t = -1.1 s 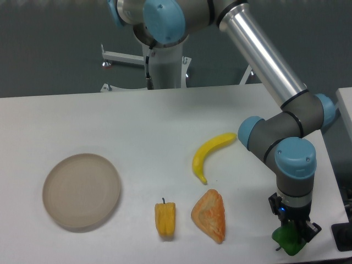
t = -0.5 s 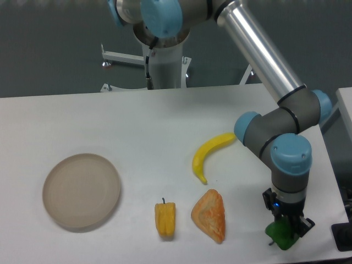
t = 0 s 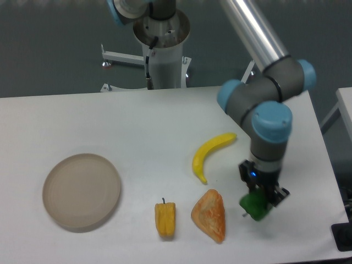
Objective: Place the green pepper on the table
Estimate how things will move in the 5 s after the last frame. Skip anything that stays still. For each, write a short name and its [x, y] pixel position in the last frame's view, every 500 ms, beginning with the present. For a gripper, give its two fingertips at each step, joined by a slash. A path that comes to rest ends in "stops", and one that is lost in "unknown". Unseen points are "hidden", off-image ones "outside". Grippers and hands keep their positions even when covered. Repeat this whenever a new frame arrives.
green bell pepper: [256, 205] [212, 178] [174, 157] [156, 152] [153, 153] [153, 154] [154, 155] [156, 155] stops
gripper: [265, 203]/[258, 197] [216, 171]/[209, 167] [180, 153]/[173, 150] [162, 151]/[156, 147] [160, 153]/[154, 148] [160, 153]/[154, 149] [161, 154]/[153, 148] [167, 157]/[152, 146] [180, 159]/[157, 145] [225, 168]/[200, 153] [264, 185]/[238, 169]

